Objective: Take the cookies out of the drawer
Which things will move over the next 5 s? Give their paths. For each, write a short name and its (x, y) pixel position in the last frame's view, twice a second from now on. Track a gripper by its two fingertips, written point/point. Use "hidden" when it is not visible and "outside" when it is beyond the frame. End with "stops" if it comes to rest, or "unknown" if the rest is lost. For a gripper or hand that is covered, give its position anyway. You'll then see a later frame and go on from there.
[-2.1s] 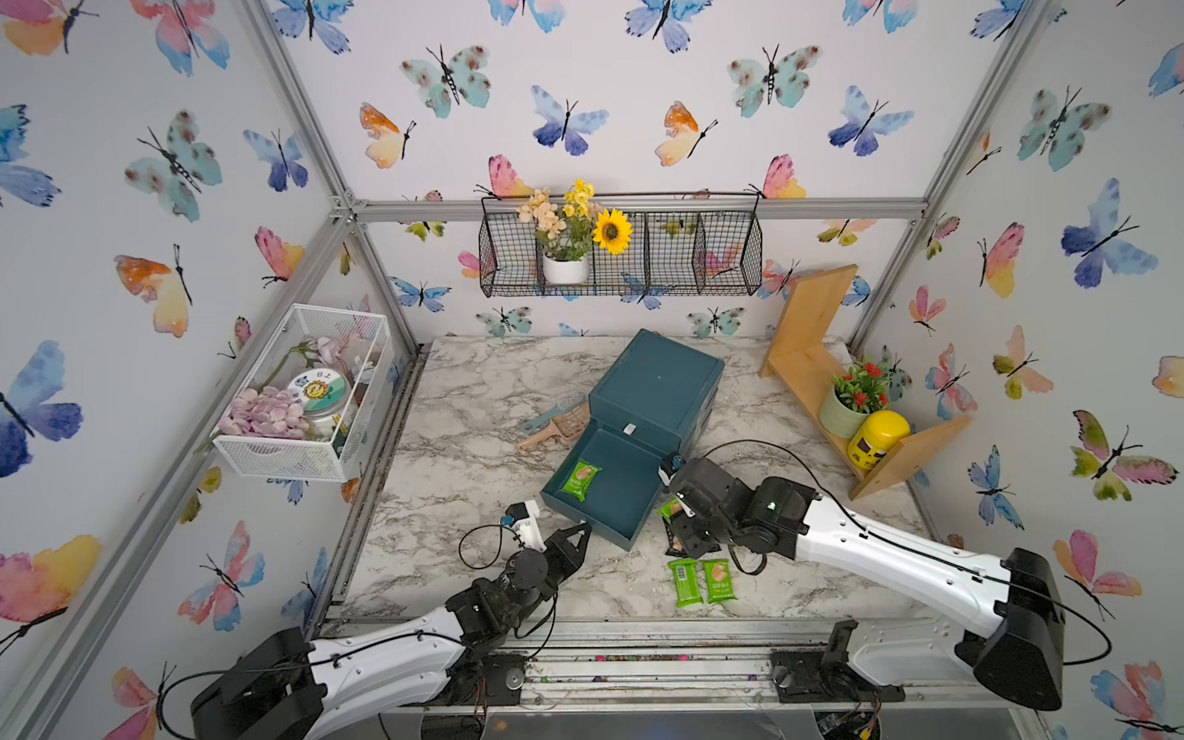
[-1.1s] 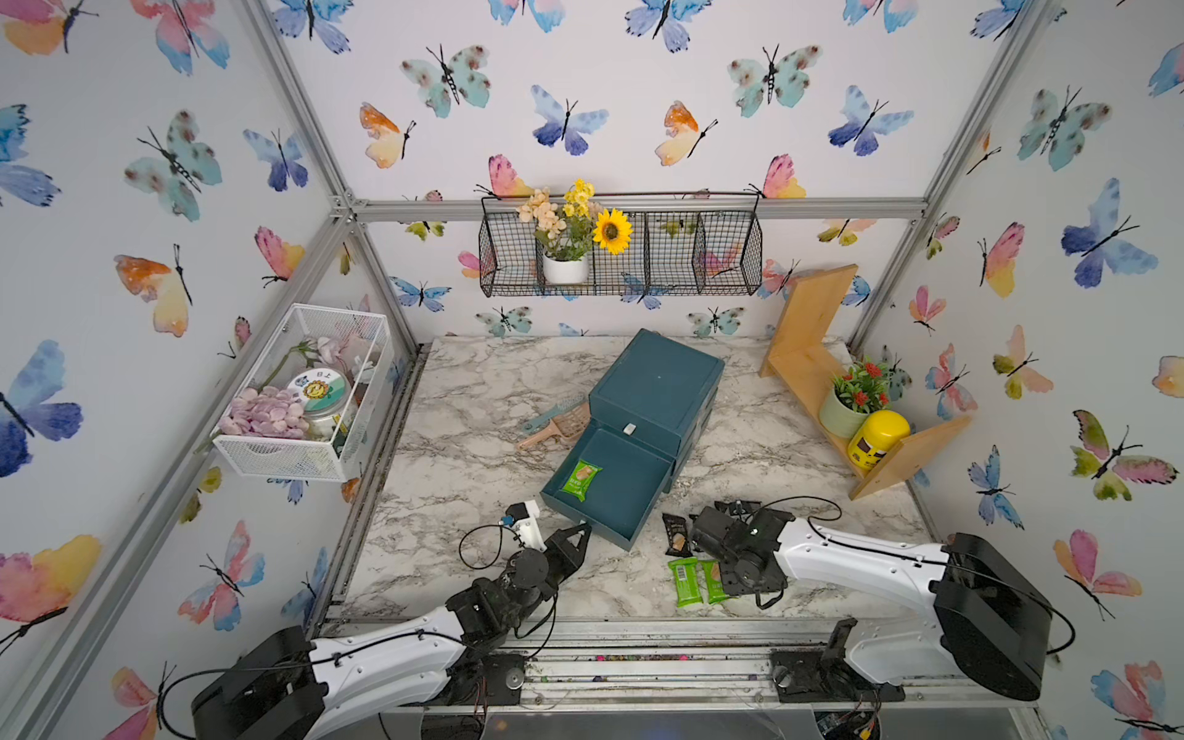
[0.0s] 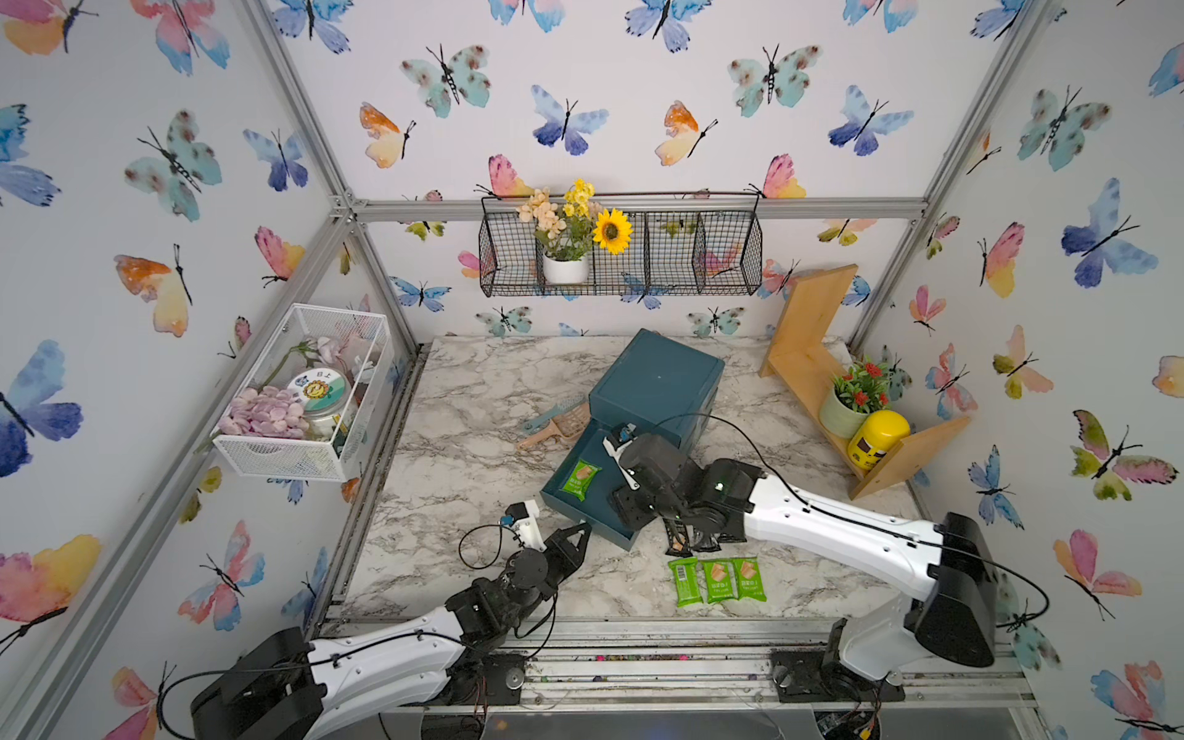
robot's right gripper: (608, 498)/(634, 482) (568, 477)/(596, 462) (565, 473)/(596, 459) (589, 476)/(622, 462) (574, 468)/(607, 460) (570, 471)/(600, 466) (584, 472)/(601, 469) (585, 468)/(601, 465) (597, 478)/(614, 474) (669, 526)/(686, 523) (655, 571)/(671, 570)

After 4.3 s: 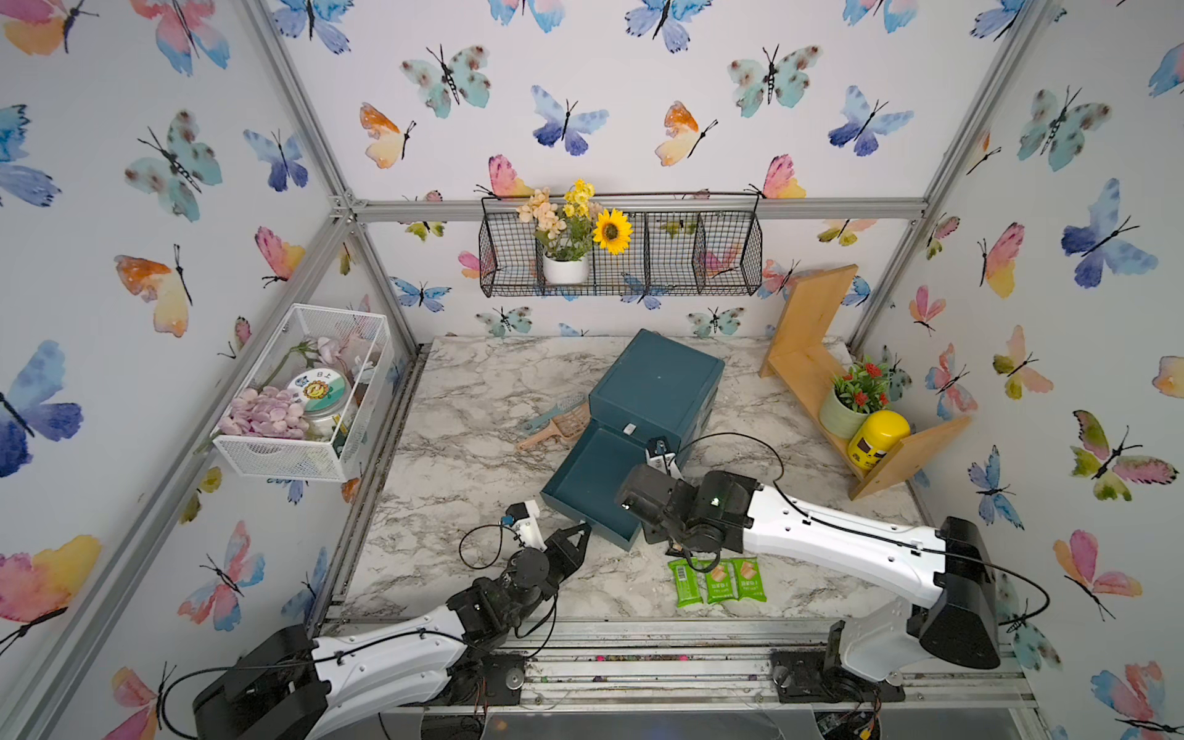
teal drawer: (607, 483) (608, 482) (609, 481) (609, 481) (610, 478) (615, 472) (621, 462) (631, 446) (644, 430) stops
robot's left gripper: (587, 527)/(588, 527) (589, 524)/(590, 524) (590, 524)/(590, 523) (590, 523)/(590, 523) (592, 518)/(593, 517) (598, 511)/(598, 511) (607, 494)/(607, 494) (622, 474)/(623, 474) (637, 458)/(637, 457) (641, 459)/(650, 452) (621, 477)/(637, 466)
robot's right gripper: (652, 507)/(669, 504) (658, 560)/(674, 558) (646, 577)/(662, 576) (642, 575)/(670, 573) (646, 515)/(670, 505) (655, 389)/(678, 385) (660, 397)/(677, 394) stops

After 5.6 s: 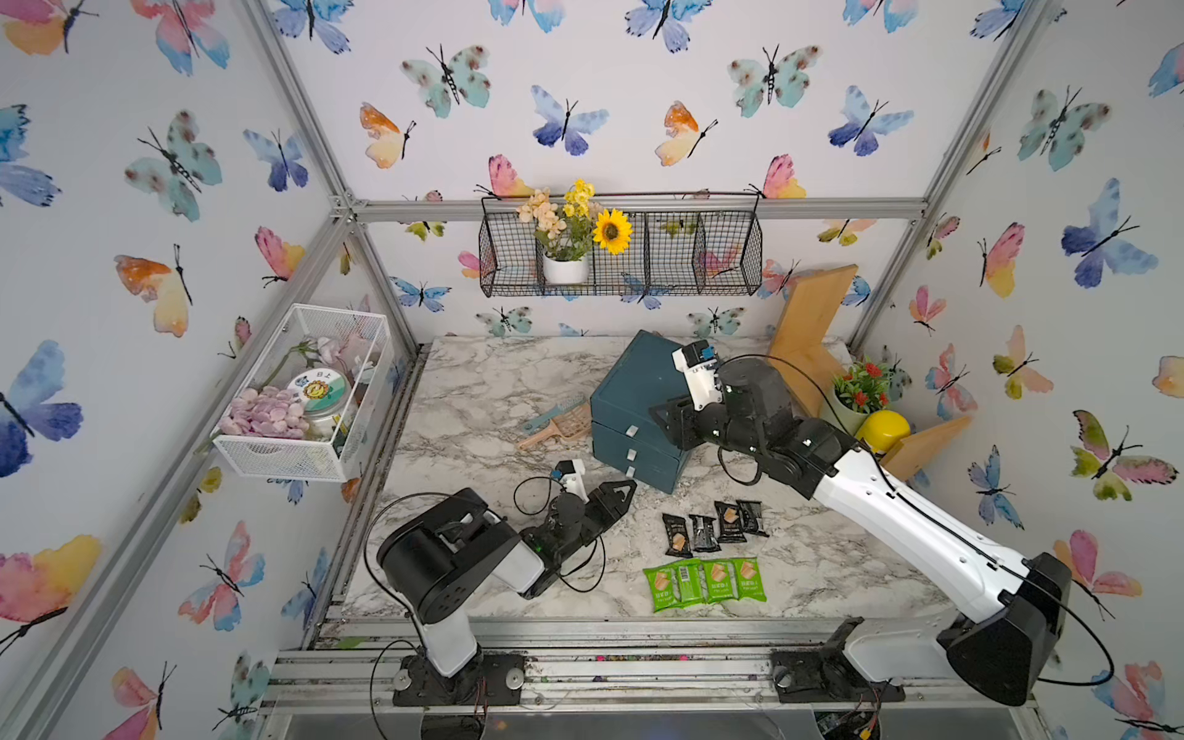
teal drawer: (646, 444) (646, 444) (646, 444) (646, 444) (642, 449) (636, 459) (622, 479) (614, 490) stops
pale yellow cookie packet: hidden hidden hidden hidden hidden (611, 463) (593, 486) (584, 498) stops
robot's left gripper: (623, 492)/(634, 482) (630, 479)/(636, 469) (629, 484)/(635, 471) (632, 477)/(635, 469) (632, 474)/(632, 473) (619, 491)/(619, 491) (601, 516)/(601, 515) (592, 529)/(592, 529) stops
robot's right gripper: (651, 411)/(668, 404) (652, 414)/(669, 407) (652, 415)/(668, 408) (651, 416)/(667, 409) (643, 427)/(658, 419) (630, 468)/(643, 459) (627, 471)/(641, 462) (623, 482)/(637, 473) (607, 497)/(623, 485) (596, 494)/(612, 476) (601, 491)/(615, 472)

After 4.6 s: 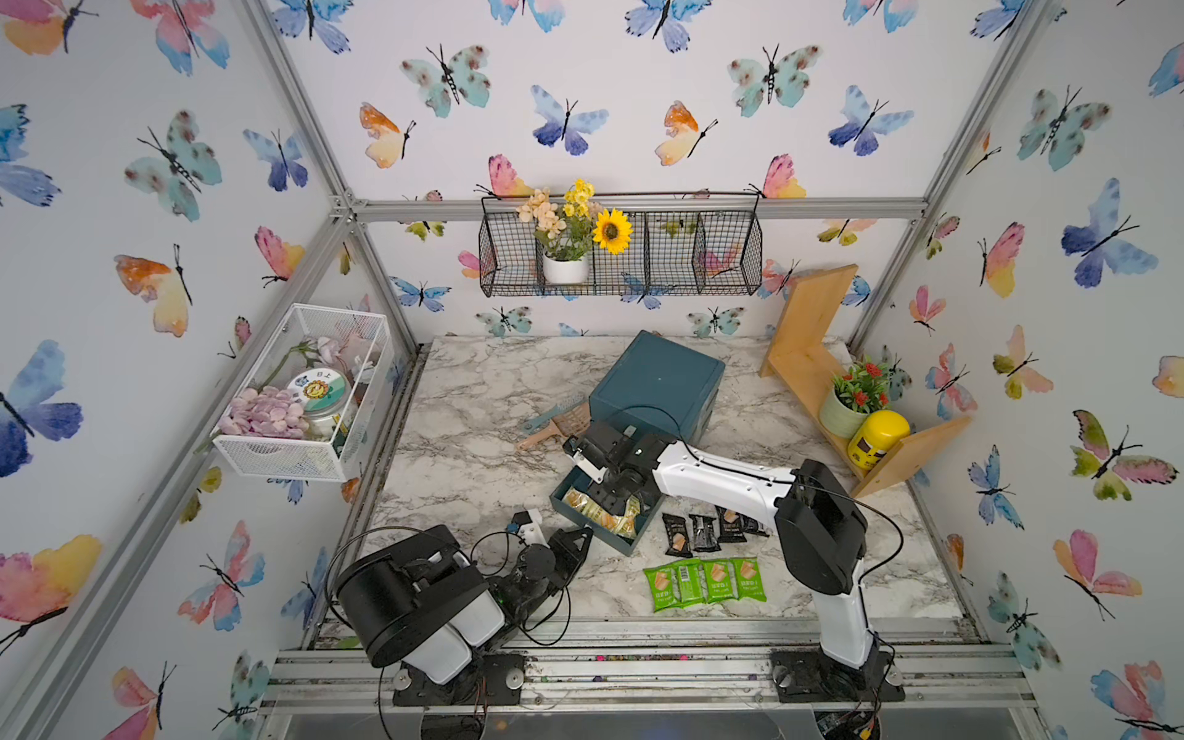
robot's right gripper: (596, 494)/(611, 475) (601, 490)/(615, 472) (602, 491)/(613, 474) (604, 488)/(611, 477) (602, 490)/(611, 477) (604, 492)/(616, 475) (604, 490)/(612, 478) (601, 481)/(607, 472) (607, 488)/(611, 482) (638, 502)/(642, 497) (715, 535)/(720, 532)

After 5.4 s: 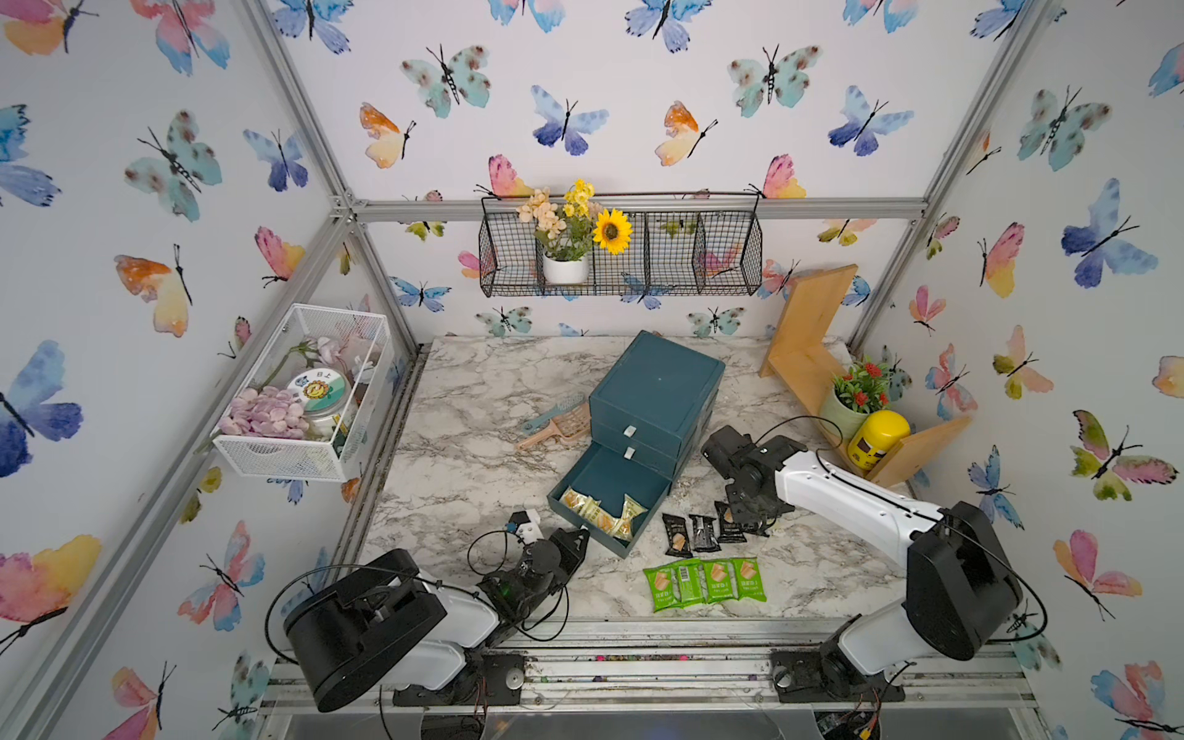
robot's right gripper: (757, 507)/(763, 506) (776, 504)/(782, 504) (765, 502)/(784, 501) (766, 475)/(779, 476) (675, 479)/(686, 473) (607, 501)/(619, 488) (594, 513)/(608, 500) (589, 518)/(602, 504) (597, 492)/(613, 477) (594, 501)/(612, 483) (590, 519)/(607, 500)

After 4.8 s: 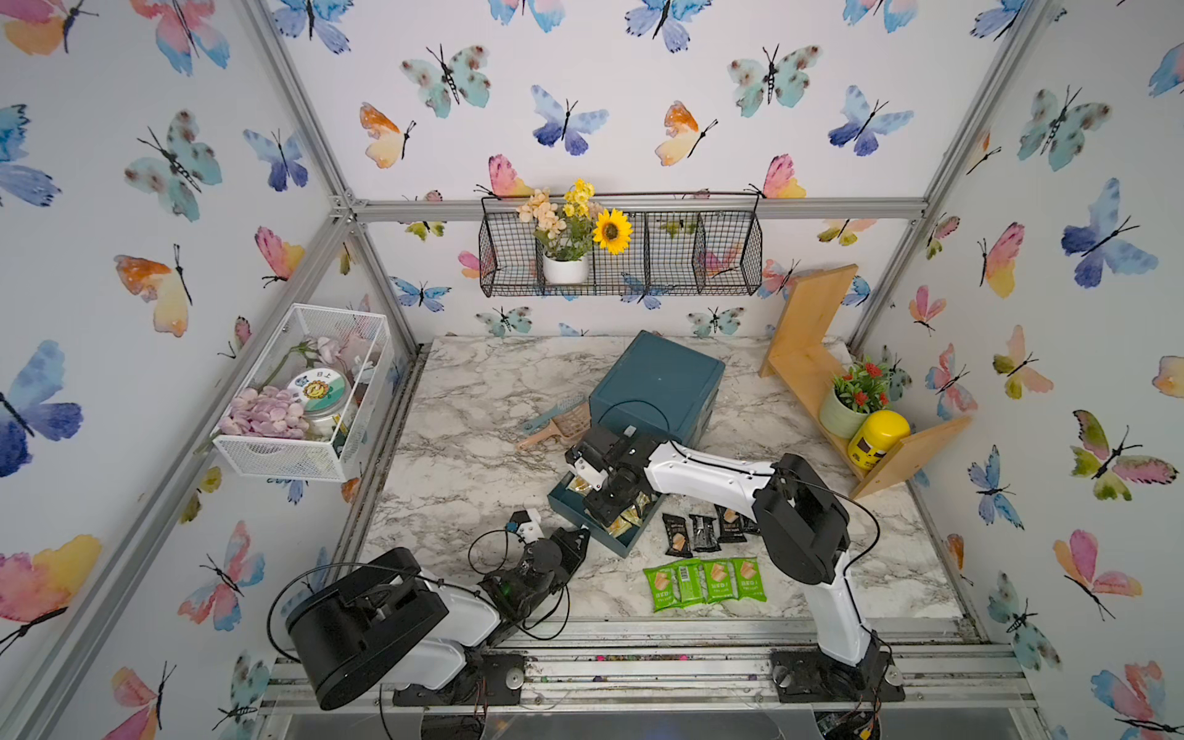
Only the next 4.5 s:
pale yellow cookie packet: (609, 518) (612, 516) (614, 514) (616, 511) (620, 507) hidden (719, 527) (738, 504) (741, 492) (740, 492)
robot's right gripper: (590, 513)/(607, 494) (591, 519)/(608, 500) (601, 509)/(612, 498) (600, 503)/(612, 492) (602, 493)/(614, 482) (639, 513)/(652, 503) (699, 511)/(714, 505) (727, 477)/(742, 476) stops

